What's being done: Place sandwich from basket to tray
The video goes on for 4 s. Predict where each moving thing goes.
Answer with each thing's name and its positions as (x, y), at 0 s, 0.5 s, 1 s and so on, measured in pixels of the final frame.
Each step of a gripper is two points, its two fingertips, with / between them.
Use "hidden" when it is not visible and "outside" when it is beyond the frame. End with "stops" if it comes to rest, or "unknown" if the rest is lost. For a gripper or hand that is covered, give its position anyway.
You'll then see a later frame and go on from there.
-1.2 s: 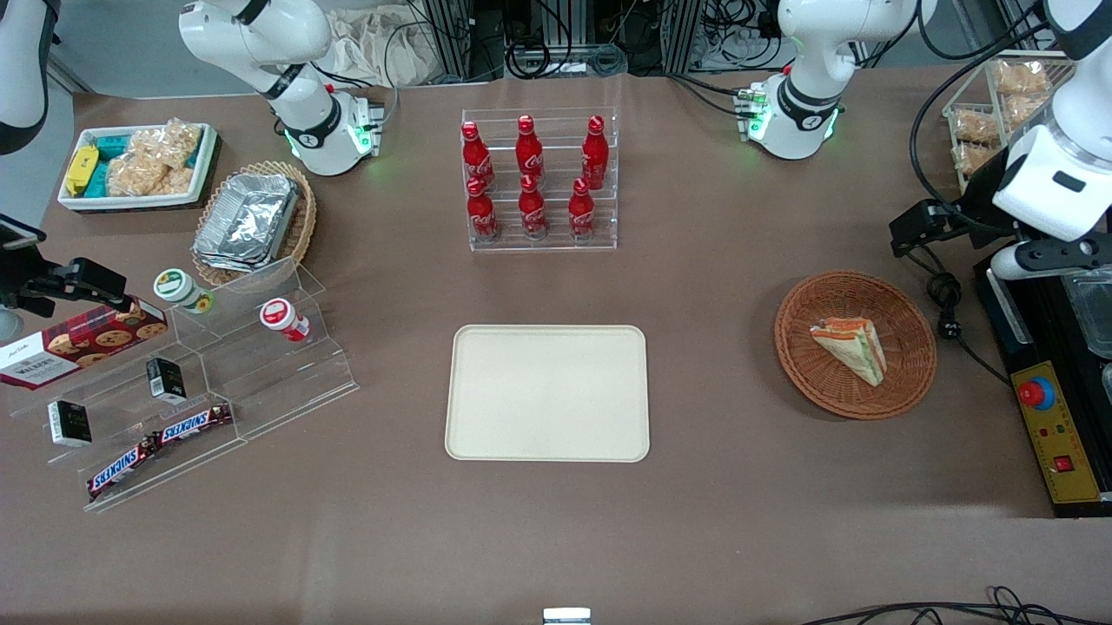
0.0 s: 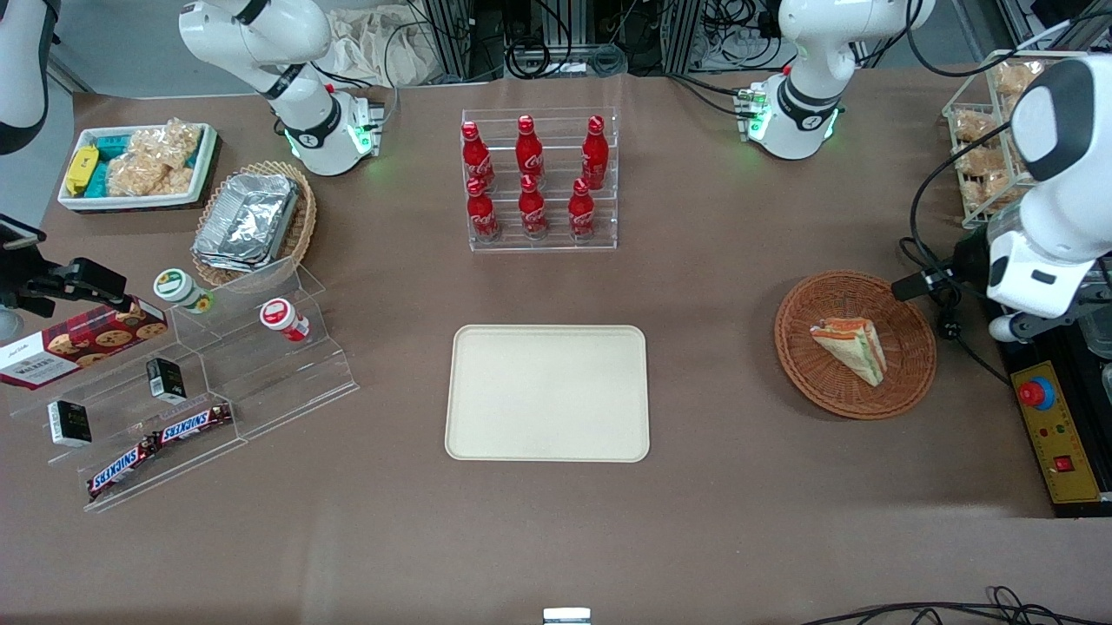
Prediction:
wrapped triangular sandwich: (853, 347) (853, 347) (853, 347) (853, 347) (856, 351) (850, 345) (667, 358) (626, 390) (614, 393)
gripper: (901, 304)/(953, 281) (876, 329)/(918, 302) (850, 357)/(883, 328) (839, 363)/(870, 334) (851, 359)/(865, 345) (840, 335)/(852, 330) (655, 338)/(665, 336) (609, 377)/(619, 378) (617, 397)/(663, 395)

